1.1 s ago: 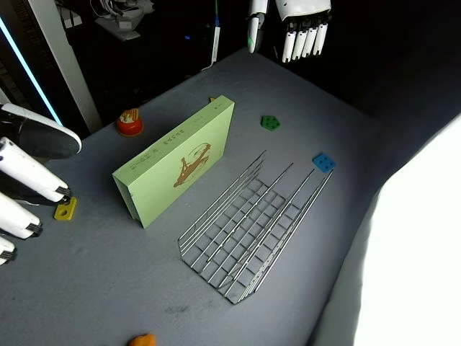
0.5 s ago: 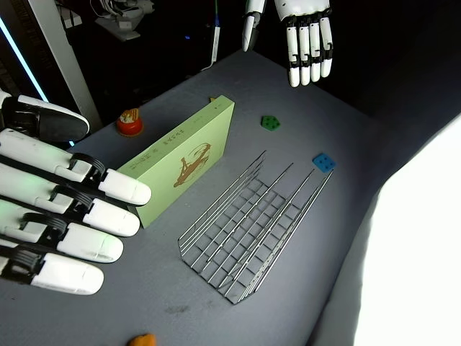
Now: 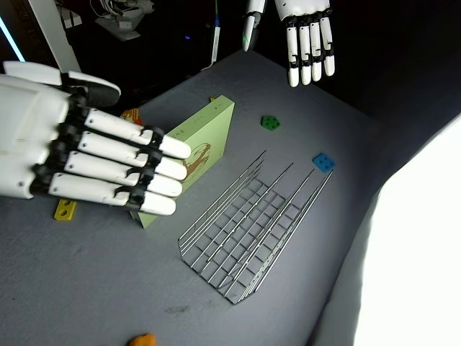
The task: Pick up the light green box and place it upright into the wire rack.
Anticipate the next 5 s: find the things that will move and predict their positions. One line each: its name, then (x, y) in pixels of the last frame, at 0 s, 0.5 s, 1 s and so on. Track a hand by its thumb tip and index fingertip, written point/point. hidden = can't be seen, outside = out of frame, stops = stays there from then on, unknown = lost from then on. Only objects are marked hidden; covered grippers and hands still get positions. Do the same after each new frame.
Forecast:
light green box: (175, 159) (175, 159) (175, 159) (175, 159) (175, 159) (174, 158) (170, 155) (167, 147) (186, 128) (212, 153) (214, 156)
left robot hand: (119, 93)/(189, 151) (201, 102)/(223, 121) (184, 120)/(230, 138) (179, 125)/(229, 143) (176, 127)/(226, 144) (172, 130)/(214, 147) (169, 131)/(197, 149) (166, 122)/(192, 139) (180, 93)/(212, 110) (209, 116)/(242, 132) (212, 121)/(243, 136)

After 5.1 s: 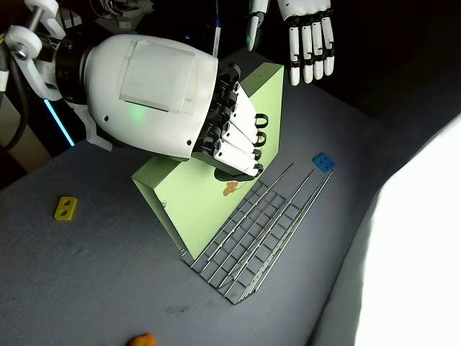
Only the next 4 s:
light green box: (215, 156) (221, 171) (228, 186) (234, 198) (234, 199) (237, 201) (241, 204) (244, 207) (244, 207)
left robot hand: (212, 123)/(243, 137) (219, 142)/(249, 155) (226, 162)/(255, 172) (232, 178)/(260, 187) (233, 179)/(261, 187) (234, 178)/(268, 190) (234, 178)/(278, 196) (235, 172)/(289, 193) (241, 145)/(298, 159)

